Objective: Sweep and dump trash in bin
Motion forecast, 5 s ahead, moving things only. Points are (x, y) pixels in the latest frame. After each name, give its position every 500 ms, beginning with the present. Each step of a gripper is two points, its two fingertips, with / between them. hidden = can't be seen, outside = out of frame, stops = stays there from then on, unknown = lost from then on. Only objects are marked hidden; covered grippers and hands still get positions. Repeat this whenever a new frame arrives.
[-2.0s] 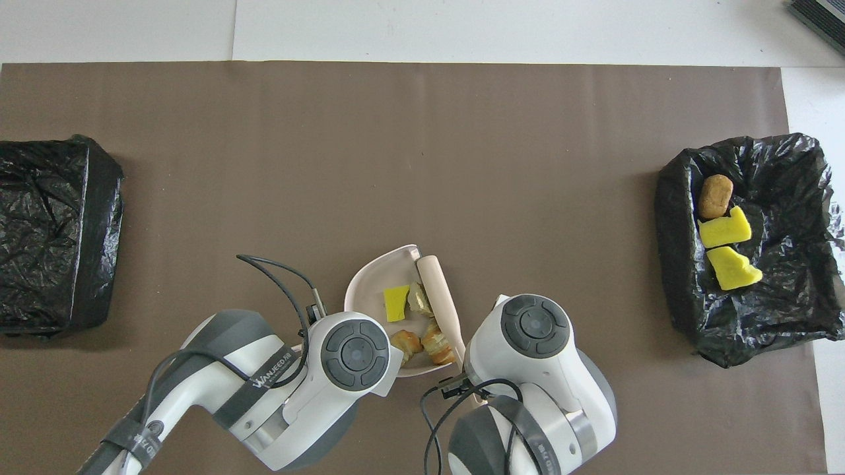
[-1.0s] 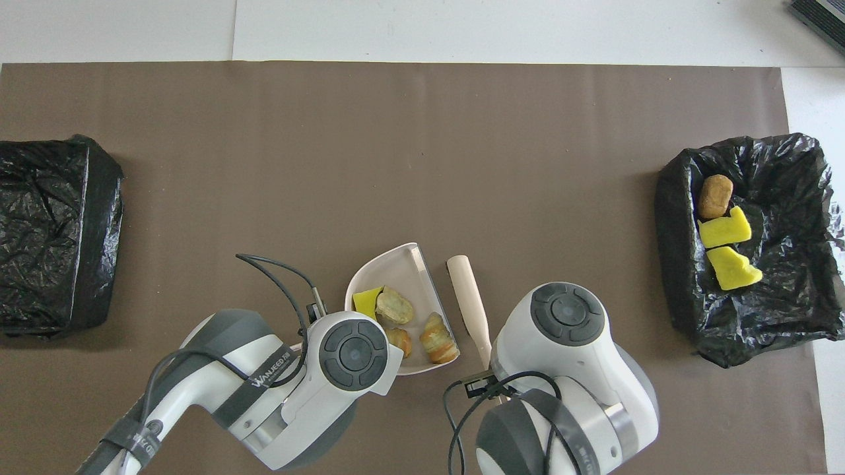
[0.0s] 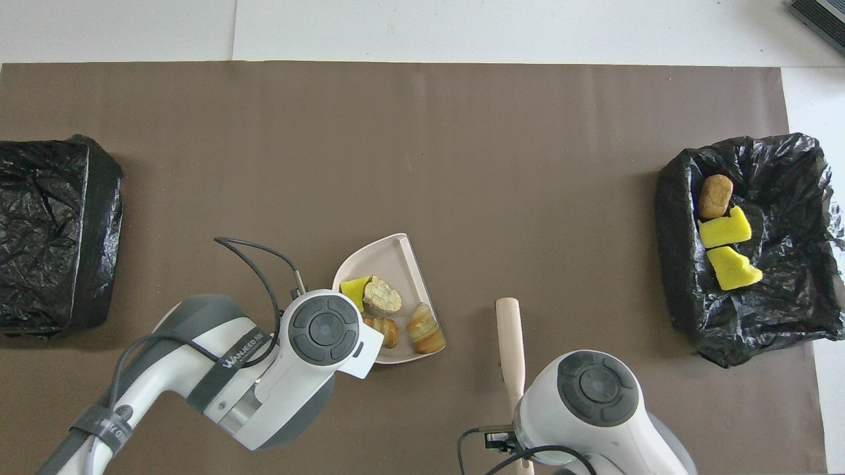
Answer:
beige dustpan: (374, 305) (262, 249) (128, 200) (27, 183) (0, 211) (0, 237) hidden hidden hidden hidden hidden
beige hand brush: (515, 384) (492, 386) (459, 390) (440, 393) stops
yellow sponge piece: (355, 293) (245, 236) (98, 192) hidden hidden hidden hidden hidden hidden hidden hidden
pale bread slice: (382, 296) (273, 238) (129, 193) hidden hidden hidden hidden hidden (1, 273) stops
small croissant: (379, 331) (265, 279) (125, 237) hidden hidden hidden hidden hidden (0, 244) stops
striped bread roll: (424, 329) (316, 280) (179, 235) (62, 215) (13, 230) (7, 247) (11, 250) (14, 251) stops
robot's left gripper: (311, 337)/(306, 321) (209, 274)/(205, 256) (10, 230)/(4, 210) outside outside outside outside outside outside outside outside
robot's right gripper: (528, 446)/(512, 446) (516, 445)/(501, 444) (460, 455)/(445, 454) (446, 455)/(432, 455) (450, 450)/(435, 450) (469, 430)/(418, 432) (524, 343)/(468, 341) (629, 276)/(568, 271) (702, 256)/(639, 247) (733, 257)/(671, 241) (771, 244)/(706, 238)

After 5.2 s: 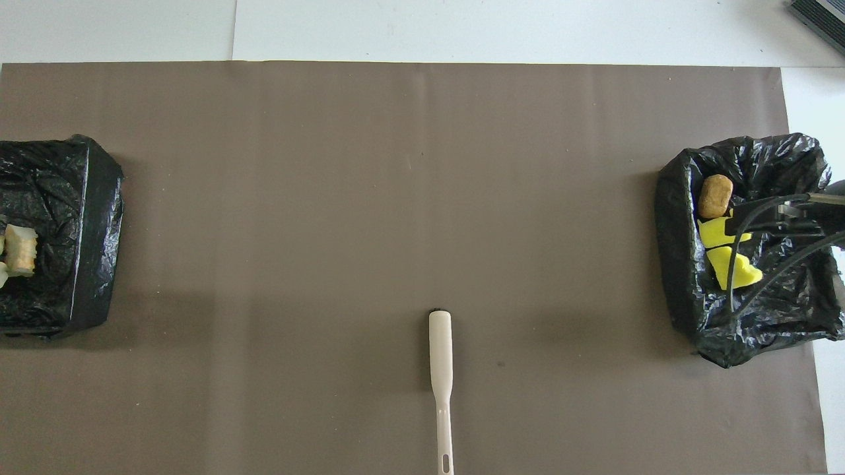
beige dustpan: hidden hidden hidden hidden (5, 224) (106, 218) (234, 210) (365, 205) (422, 184) (429, 173) (432, 172)
robot's left gripper: outside outside outside outside outside (2, 260)/outside (181, 265)/(164, 252) (348, 262)/(331, 257) (433, 234)/(416, 234) (439, 225)/(423, 225) (449, 219)/(417, 220)
robot's right gripper: (794, 237)/(729, 227) (794, 235)/(728, 231) (816, 233)/(746, 229) (810, 237)/(740, 235) stops

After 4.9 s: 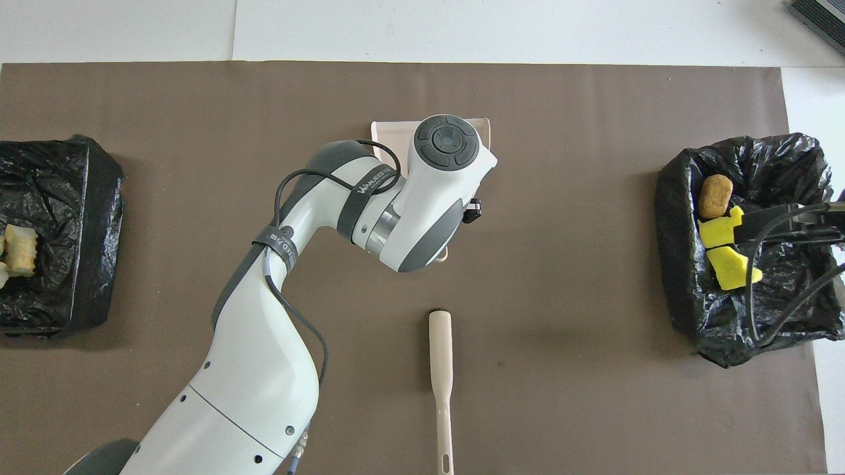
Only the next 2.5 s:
robot's left gripper: (448, 221)/(420, 222) (399, 175)/(344, 173) (254, 163)/(183, 158) (86, 208)/(1, 198) (51, 213)/outside (52, 216)/outside

